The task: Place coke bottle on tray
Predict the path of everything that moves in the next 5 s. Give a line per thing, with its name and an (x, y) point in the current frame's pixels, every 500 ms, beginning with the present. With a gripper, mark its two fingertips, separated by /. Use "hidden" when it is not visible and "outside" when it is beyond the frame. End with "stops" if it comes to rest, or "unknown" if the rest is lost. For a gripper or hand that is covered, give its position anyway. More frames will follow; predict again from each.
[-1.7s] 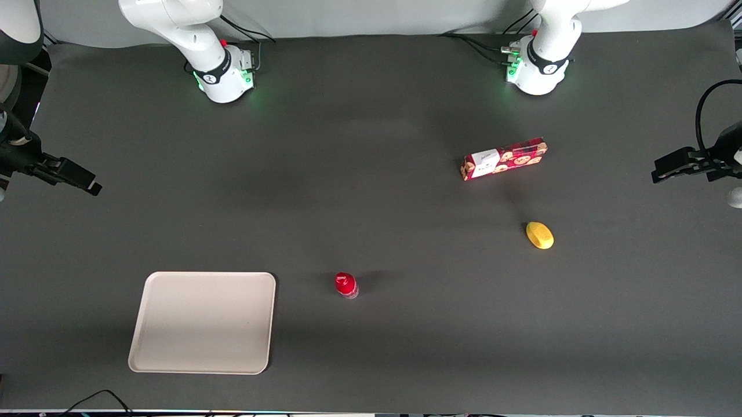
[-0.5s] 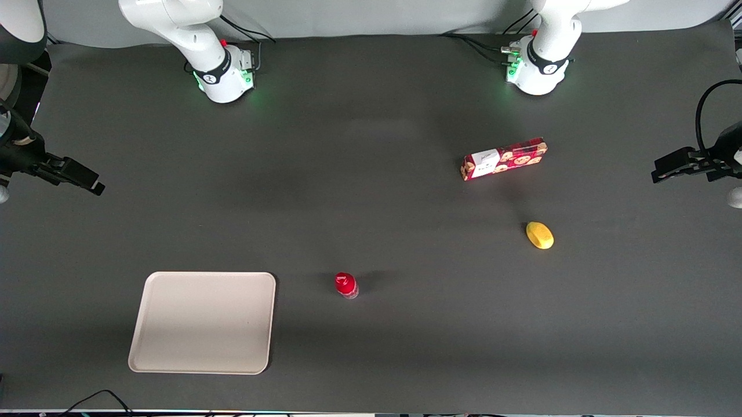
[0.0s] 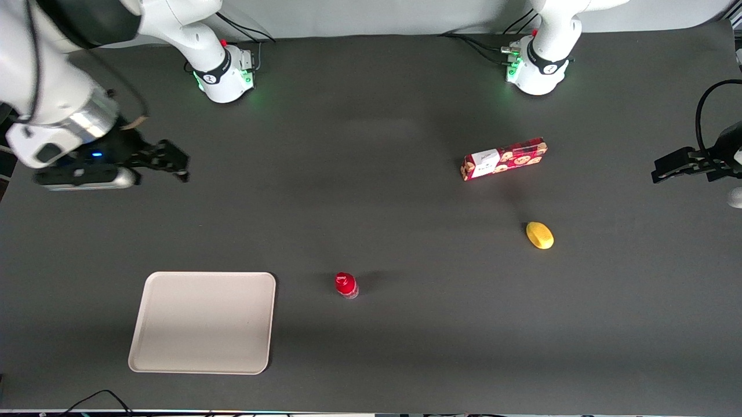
red coke bottle: (347, 285) (347, 285) (347, 285) (347, 285) (347, 285) (347, 285) (347, 285) (347, 285) (346, 283) (342, 277) (312, 232)
gripper: (143, 181)/(187, 179) (253, 178)/(295, 164) (291, 231)/(332, 219) (315, 263)/(352, 254) (319, 275)/(355, 266) (320, 279)/(355, 272) (326, 283)/(361, 276) (331, 285)/(362, 279) (340, 285)/(356, 282) (330, 273)/(347, 270) (293, 220)/(312, 216)

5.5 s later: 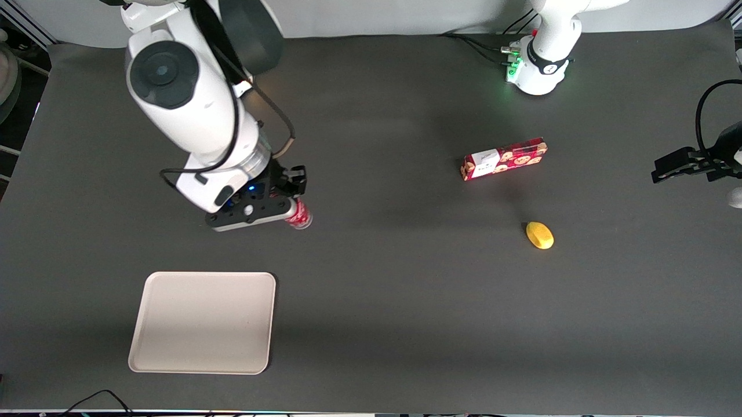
red coke bottle: (292, 212) (188, 258) (159, 274) (135, 288) (133, 284) (137, 292) stops
gripper: (273, 204)/(293, 200) (161, 251)/(182, 245) (120, 272)/(138, 267) (111, 287)/(127, 281) (111, 285)/(126, 278) (118, 294)/(133, 286) (118, 296)/(133, 289) (112, 301)/(137, 288) (103, 305)/(137, 287) (101, 287)/(136, 274) (128, 236)/(166, 232)

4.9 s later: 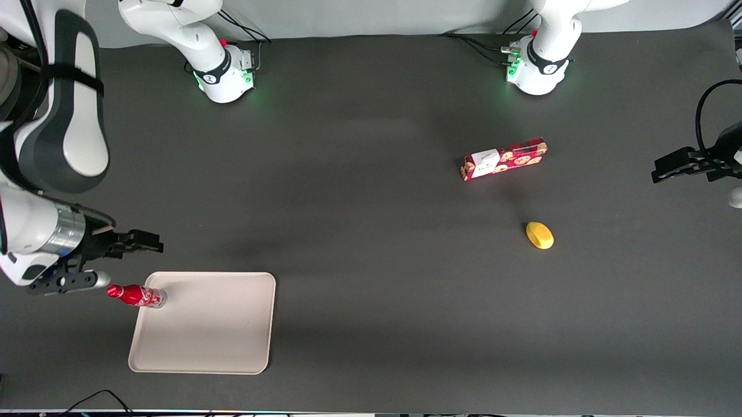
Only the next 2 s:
gripper: (125, 253)/(162, 247) (125, 193)/(163, 191) (74, 191)/(110, 196) (57, 199)/(95, 206) (75, 182)/(113, 188)

